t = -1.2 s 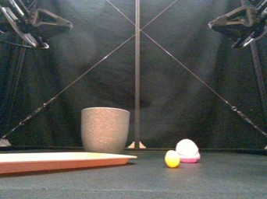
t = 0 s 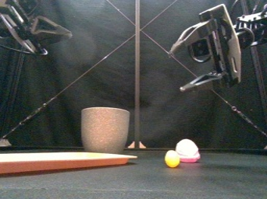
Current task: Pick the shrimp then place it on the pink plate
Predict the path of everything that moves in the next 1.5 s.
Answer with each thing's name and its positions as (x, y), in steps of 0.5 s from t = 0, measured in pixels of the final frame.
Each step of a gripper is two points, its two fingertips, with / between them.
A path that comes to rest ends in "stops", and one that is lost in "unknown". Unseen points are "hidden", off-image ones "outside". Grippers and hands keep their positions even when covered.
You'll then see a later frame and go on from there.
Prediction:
right gripper: (170, 54)/(181, 89) (176, 84)/(203, 119) (161, 119)/(197, 151) (146, 139)/(182, 165)

